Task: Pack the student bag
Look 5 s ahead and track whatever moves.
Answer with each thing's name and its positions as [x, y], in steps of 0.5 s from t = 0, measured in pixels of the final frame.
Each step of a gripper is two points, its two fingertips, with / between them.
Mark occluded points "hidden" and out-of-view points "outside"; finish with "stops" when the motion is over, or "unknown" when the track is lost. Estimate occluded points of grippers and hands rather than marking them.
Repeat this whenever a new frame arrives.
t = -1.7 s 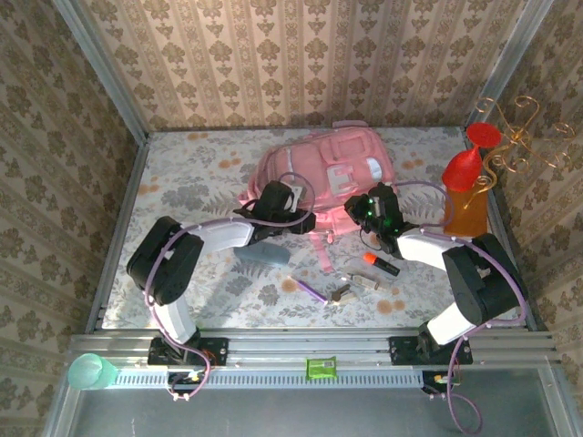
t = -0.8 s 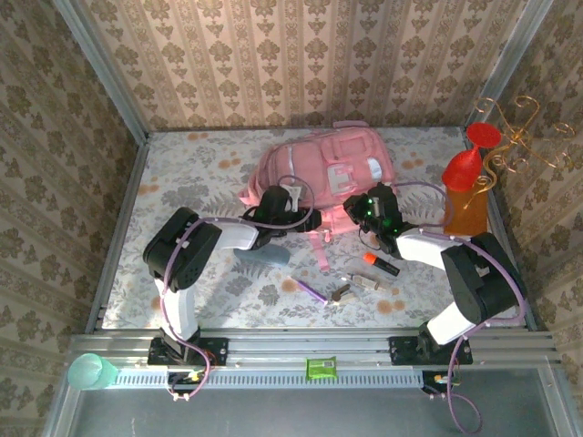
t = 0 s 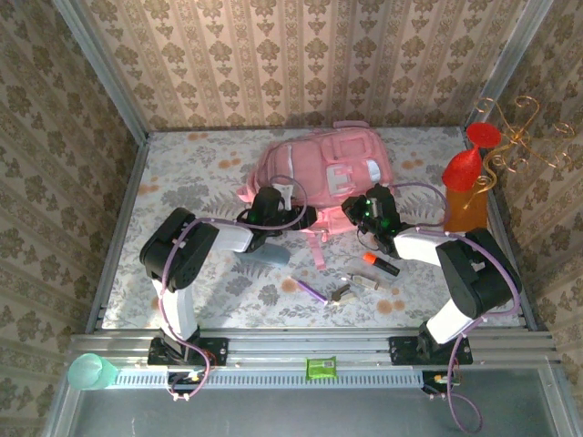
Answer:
pink backpack: [321, 178] [320, 178] [320, 178] [320, 178] [320, 179] [320, 179] [320, 179] [310, 185] [318, 185] stops
robot's left gripper: [310, 212]/[317, 212] [308, 212]/[317, 211] [308, 213]/[317, 211] [311, 215]/[315, 214] [311, 217]/[316, 216] [311, 216]/[313, 216] [304, 216]/[305, 216] [280, 213]/[280, 213] [304, 220]/[304, 220] [310, 222]/[310, 222] [309, 222]/[310, 223]
robot's right gripper: [344, 204]/[345, 204] [344, 204]/[344, 204] [343, 204]/[344, 205] [343, 205]/[344, 205] [343, 205]/[344, 205] [344, 205]/[344, 205] [346, 206]/[347, 206] [366, 204]/[367, 204] [324, 205]/[338, 211] [333, 211]/[346, 221] [340, 207]/[341, 208]

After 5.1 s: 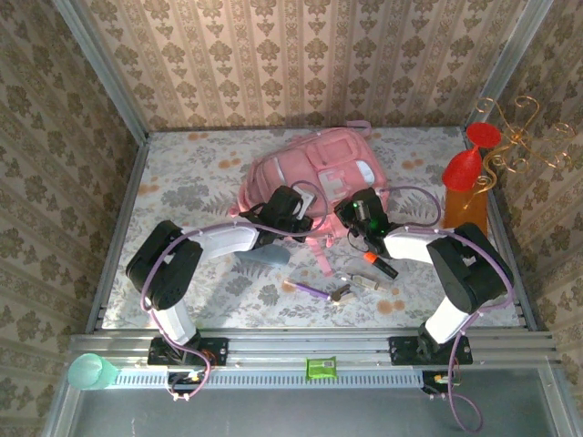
pink backpack: [314, 182] [314, 183] [315, 184] [330, 186] [316, 179] [310, 175] [314, 175] [314, 176] [317, 176] [320, 180] [314, 182]
robot's left gripper: [309, 222]/[310, 222] [311, 225]/[312, 225] [315, 224]/[315, 224] [284, 218]/[285, 218] [288, 214]/[289, 214] [303, 213]/[303, 213] [307, 214]/[307, 214] [308, 215]/[308, 216] [302, 216]/[302, 216] [269, 210]/[270, 210] [287, 209]/[287, 209]
robot's right gripper: [340, 207]/[340, 208] [338, 209]/[339, 209] [337, 212]/[337, 213] [354, 213]/[354, 213] [352, 191]/[353, 192] [339, 193]/[359, 202] [322, 215]/[336, 227] [331, 211]/[344, 224] [348, 211]/[348, 211] [364, 206]/[365, 206] [357, 193]/[376, 206]

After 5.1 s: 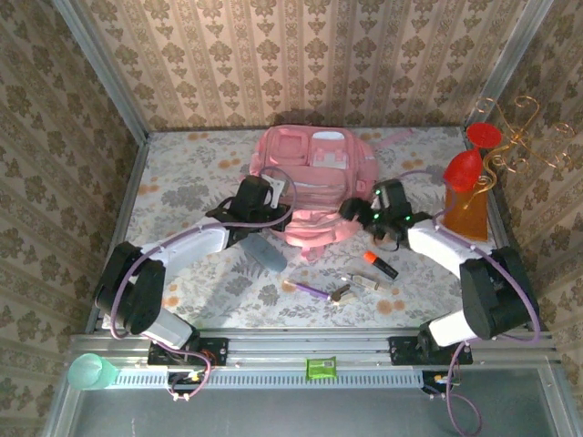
pink backpack: [313, 182] [313, 182] [320, 186] [306, 178] [305, 179] [305, 180] [306, 181] [299, 182] [296, 180] stops
robot's left gripper: [290, 211]/[290, 211] [295, 214]/[295, 214] [278, 214]/[279, 214] [278, 207]/[278, 207] [289, 213]/[289, 213] [294, 217]/[295, 217] [270, 210]/[270, 210] [259, 199]/[276, 206] [306, 195]/[321, 214] [303, 192]/[303, 192] [289, 167]/[289, 167]
robot's right gripper: [344, 211]/[364, 223] [336, 222]/[344, 227] [373, 215]/[373, 215] [367, 194]/[379, 202] [331, 222]/[353, 232] [332, 218]/[334, 219] [357, 212]/[357, 213] [336, 218]/[336, 218] [333, 217]/[334, 218] [336, 218]/[350, 223] [265, 265]/[286, 241]

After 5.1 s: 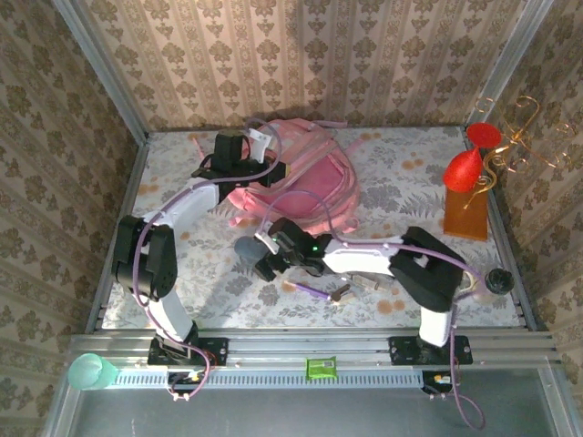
blue-grey glasses case: [262, 252] [290, 223] [319, 192] [306, 178] [296, 173] [296, 173] [296, 173] [296, 173] [296, 173] hidden hidden
small clear and silver stationery case: [362, 281] [362, 281] [362, 281] [362, 281] [362, 281] [362, 281] [360, 275] [355, 258] [351, 241] [336, 217] [320, 191]
robot's left gripper: [289, 167]/[289, 167] [289, 168]/[289, 168] [290, 163]/[290, 163] [293, 139]/[293, 139] [293, 151]/[293, 151] [293, 152]/[293, 152] [294, 153]/[295, 153] [295, 153]/[295, 153] [295, 153]/[295, 153] [297, 151]/[297, 151] [296, 146]/[296, 146]
robot's right gripper: [260, 265]/[280, 241] [270, 264]/[278, 253] [319, 195]/[335, 197] [292, 167]/[313, 179] [342, 217]/[370, 221] [368, 284]/[402, 285] [360, 284]/[393, 284] [358, 279]/[376, 279] [353, 260]/[366, 260] [327, 171]/[337, 179] [307, 168]/[324, 181]

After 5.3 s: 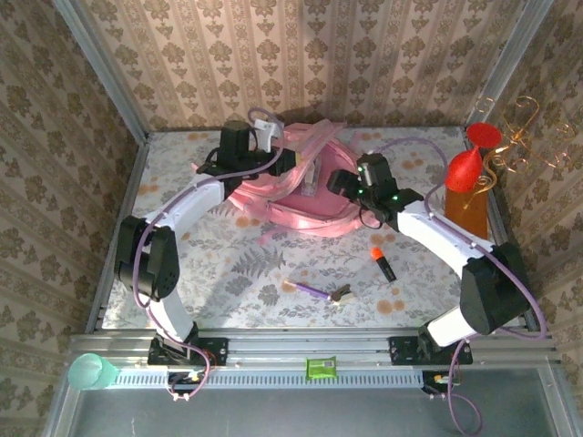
robot's left gripper: [298, 155]/[299, 155] [309, 175]/[314, 178] [243, 193]/[261, 190] [256, 197]/[264, 194] [265, 203]/[265, 203] stops
robot's right gripper: [334, 181]/[358, 191] [362, 198]/[369, 202] [364, 196]/[366, 197] [364, 194]/[366, 195] [368, 172]/[385, 177] [281, 228]/[296, 228] [273, 231]/[283, 233] [275, 229]/[283, 231] [284, 225]/[293, 225] [277, 220]/[287, 218] [274, 222]/[288, 221]

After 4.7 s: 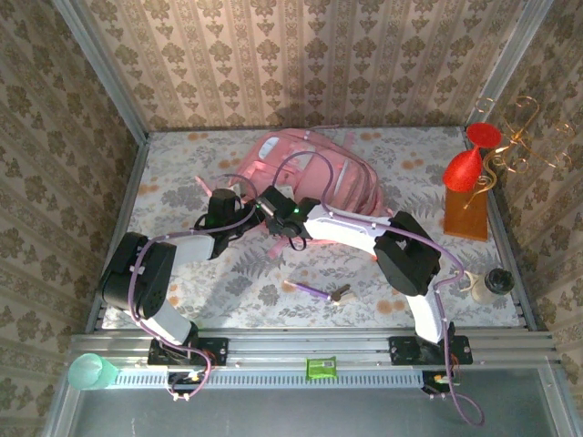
robot's left gripper: [266, 207]/[266, 207] [265, 207]/[265, 207] [265, 207]/[265, 207] [265, 207]/[265, 207] [258, 207]/[258, 207] [244, 205]/[254, 202] [276, 200]/[289, 218] [298, 208]/[301, 217] [303, 213]/[303, 213] [286, 210]/[286, 210] [289, 200]/[300, 223]
robot's right gripper: [277, 222]/[287, 221] [277, 226]/[292, 224] [285, 226]/[294, 224] [288, 226]/[290, 225] [313, 234]/[313, 234] [319, 227]/[320, 227] [316, 218]/[317, 217] [317, 218]/[317, 218] [331, 219]/[332, 219] [349, 211]/[350, 211] [329, 216]/[330, 216]

